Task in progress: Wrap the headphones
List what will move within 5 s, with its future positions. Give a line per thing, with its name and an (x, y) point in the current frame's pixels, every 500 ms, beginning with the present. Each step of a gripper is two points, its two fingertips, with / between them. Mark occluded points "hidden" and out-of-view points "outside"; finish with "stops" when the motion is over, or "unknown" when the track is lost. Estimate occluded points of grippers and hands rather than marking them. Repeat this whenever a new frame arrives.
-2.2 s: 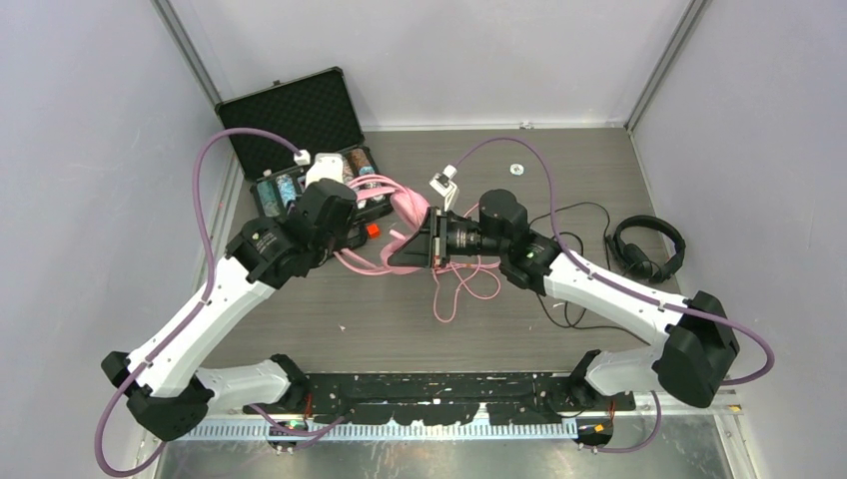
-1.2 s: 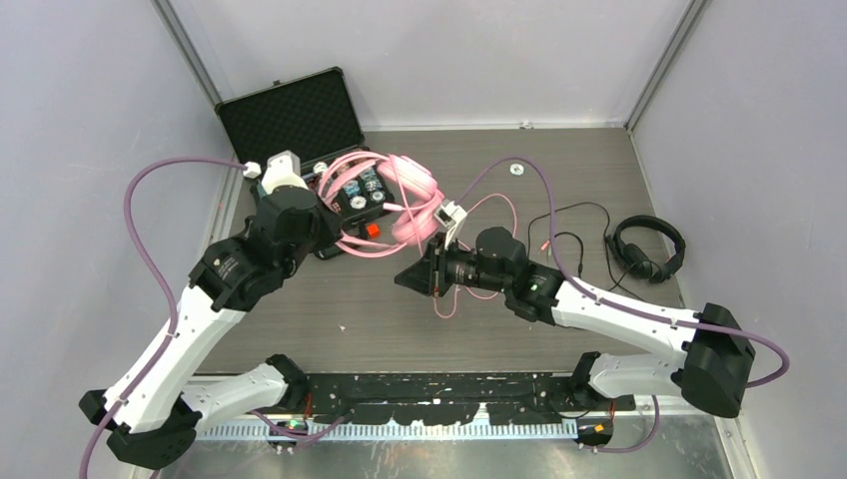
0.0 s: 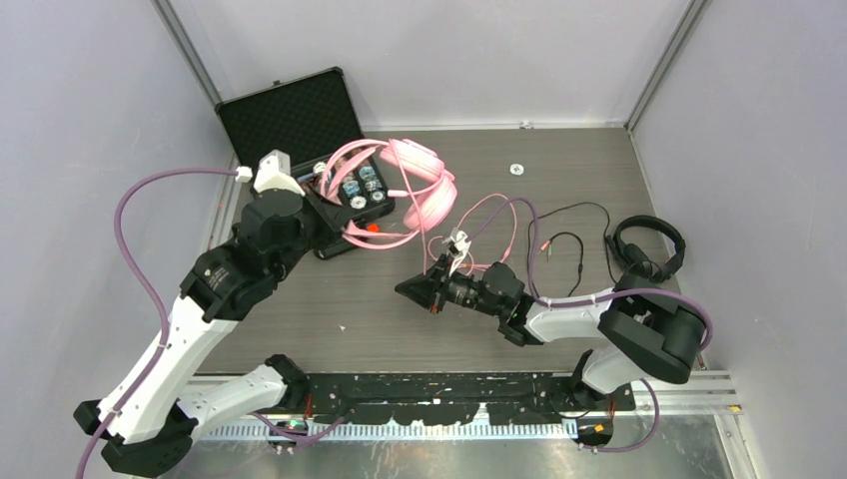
pink headphones: (402, 189) (404, 186) (406, 183) (428, 210) (462, 263) (432, 294) (423, 297) (417, 293) (402, 291) (396, 293) (395, 294)
robot's left gripper: (348, 210)/(349, 209) (354, 207)/(355, 206) (350, 201)/(351, 200) (370, 220)/(371, 220) (411, 250)/(412, 251) (400, 260)/(400, 261) (404, 245)/(404, 247) (406, 234)/(405, 236) (388, 240)/(388, 241) (381, 243)/(381, 245) (380, 245)/(380, 246)
robot's right gripper: (396, 286)/(397, 285) (397, 283)/(398, 282) (401, 289)/(403, 286) (412, 267)/(413, 267) (439, 242)/(439, 241) (447, 267)/(447, 267) (455, 292)/(455, 292) (450, 287)/(450, 287) (454, 291)/(455, 292) (449, 288)/(450, 288) (444, 288)/(444, 289)

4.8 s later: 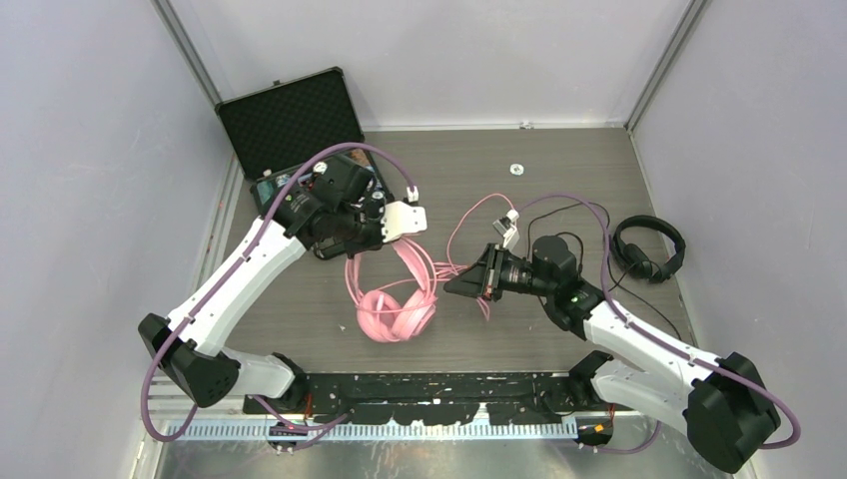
robot's left gripper: (380, 245)/(380, 246) (379, 244)/(379, 246) (379, 245)/(380, 247) (380, 251)/(380, 253) (380, 260)/(381, 262) (373, 253)/(374, 254) (363, 246)/(364, 248) (358, 245)/(359, 247) (351, 248)/(352, 249) (347, 253)/(348, 254) (353, 245)/(354, 247)
robot's right gripper: (446, 286)/(446, 286) (440, 295)/(441, 295) (437, 297)/(437, 297) (432, 287)/(432, 287) (441, 274)/(442, 274) (441, 275)/(442, 275) (430, 268)/(431, 268) (426, 266)/(426, 266) (417, 265)/(418, 266) (413, 265)/(414, 266) (417, 275)/(417, 276)

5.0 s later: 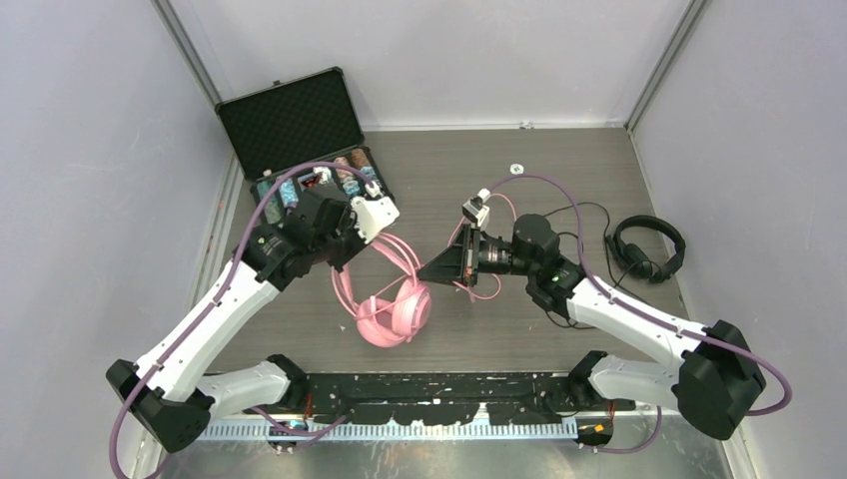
pink headphones: (388, 298) (388, 287) (389, 268) (390, 249) (390, 230) (398, 223) (406, 216) (414, 211) (426, 207) (437, 203) (447, 198)
robot's left gripper: (354, 245)/(355, 246) (353, 238)/(354, 240) (342, 241)/(344, 241) (333, 245)/(335, 245) (331, 236)/(333, 236) (344, 231)/(346, 231) (354, 232)/(356, 231) (361, 229)/(363, 228) (362, 225)/(364, 225) (392, 221)/(393, 221) (396, 210)/(397, 209)
robot's right gripper: (417, 276)/(418, 276) (412, 281)/(412, 282) (401, 264)/(401, 265) (396, 268)/(397, 269) (397, 284)/(399, 283) (401, 292)/(403, 290) (407, 298)/(410, 294) (401, 300)/(407, 293) (406, 305)/(409, 301) (417, 284)/(418, 283) (412, 282)/(414, 280)

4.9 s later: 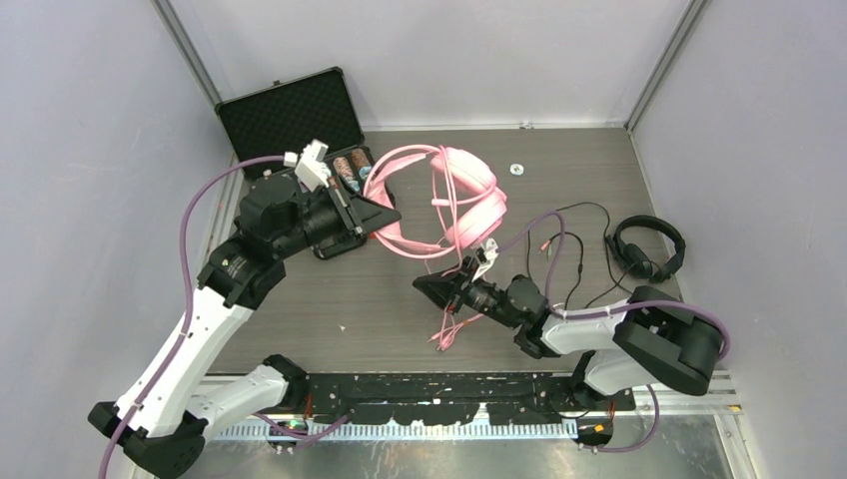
pink headphones: (447, 200) (442, 181) (463, 193) (462, 225) (449, 244) (436, 262) (423, 280) (412, 280) (406, 279) (402, 278) (395, 274)
robot's left gripper: (397, 214)/(398, 213) (397, 194)/(397, 194) (413, 199)/(414, 198) (413, 223)/(414, 223) (403, 244)/(403, 245) (384, 251)/(385, 252) (383, 247)/(383, 249) (382, 232)/(382, 234) (378, 228)/(378, 230) (373, 230)/(373, 232) (363, 224)/(364, 226)
robot's right gripper: (413, 281)/(415, 278) (413, 292)/(415, 290) (439, 243)/(440, 242) (448, 226)/(449, 225) (452, 225)/(453, 223) (450, 235)/(450, 233) (454, 250)/(455, 250) (450, 264)/(451, 264) stops

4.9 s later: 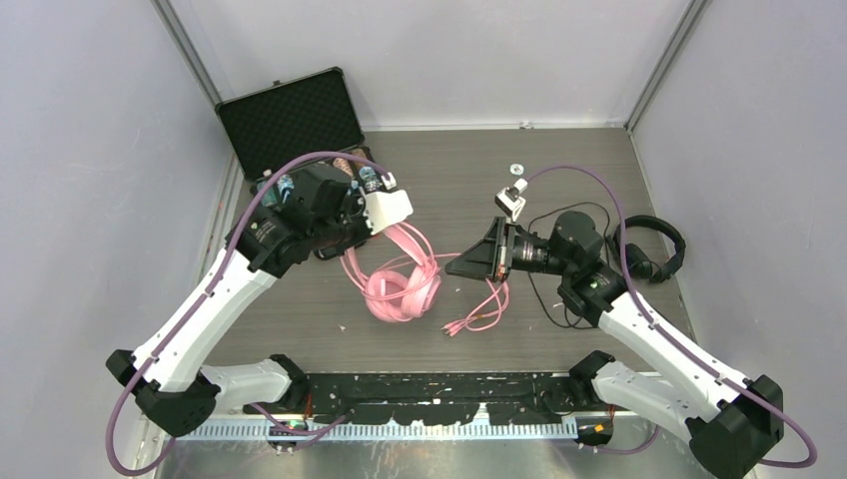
pink headphones: (396, 275) (385, 265) (380, 246) (381, 225) (386, 198) (395, 170) (402, 157) (408, 148) (405, 141) (426, 160) (453, 228)
robot's left gripper: (364, 224)/(365, 226) (352, 223)/(353, 225) (331, 218)/(332, 219) (324, 213)/(327, 213) (321, 197)/(324, 197) (331, 180)/(333, 180) (342, 175)/(344, 175) (354, 173)/(356, 172) (350, 166)/(351, 166) (366, 175)/(367, 174) (407, 223)/(408, 224)
robot's right gripper: (447, 266)/(447, 267) (427, 284)/(427, 284) (416, 280)/(417, 280) (407, 280)/(409, 279) (405, 284)/(408, 283) (402, 291)/(402, 290) (407, 286)/(408, 285) (410, 291)/(413, 286) (415, 293)/(418, 288) (437, 261)/(438, 260) (458, 228)/(459, 228)

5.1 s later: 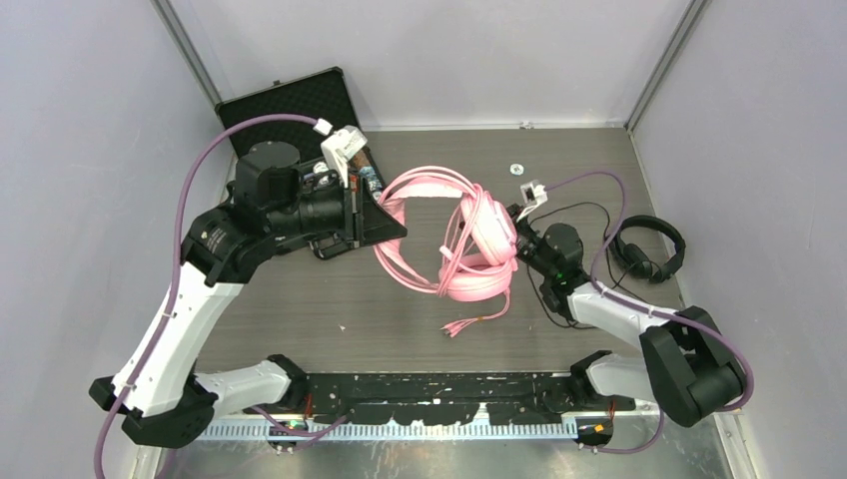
pink headphones: (458, 239) (434, 264) (415, 271) (412, 270) (404, 271) (396, 269) (391, 269) (392, 260) (395, 239) (400, 219) (406, 208)
robot's left gripper: (405, 229)/(406, 230) (391, 242)/(392, 244) (378, 237)/(379, 239) (377, 230)/(378, 232) (367, 229)/(368, 231) (354, 231)/(356, 233) (347, 231)/(349, 233) (343, 234)/(345, 235) (340, 231)/(342, 231) (341, 225)/(343, 225) (353, 217)/(355, 216)
robot's right gripper: (463, 223)/(463, 222) (467, 214)/(467, 214) (460, 236)/(460, 237) (458, 242)/(458, 243) (444, 254)/(444, 255) (433, 263)/(433, 263) (428, 264)/(428, 265) (416, 271)/(417, 271) (410, 274)/(410, 274) (409, 284)/(410, 284) (404, 295)/(405, 294)

